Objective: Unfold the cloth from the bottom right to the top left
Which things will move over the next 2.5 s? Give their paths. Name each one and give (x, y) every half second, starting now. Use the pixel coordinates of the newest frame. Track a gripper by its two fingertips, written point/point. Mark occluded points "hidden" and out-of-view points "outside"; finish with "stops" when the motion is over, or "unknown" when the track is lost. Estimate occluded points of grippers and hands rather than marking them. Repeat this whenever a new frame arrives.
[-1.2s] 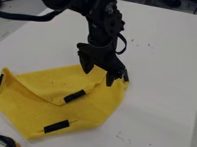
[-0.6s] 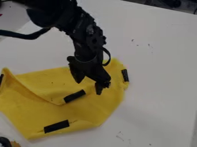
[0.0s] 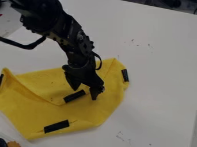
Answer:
yellow cloth: (61, 97) (61, 96) (61, 90) (61, 87) (61, 86) (61, 84)
black robot gripper: (75, 91)/(94, 100) (79, 87)/(87, 91) (77, 54)/(83, 57) (76, 41)/(81, 42) (75, 40)/(79, 41) (71, 36)/(76, 37)

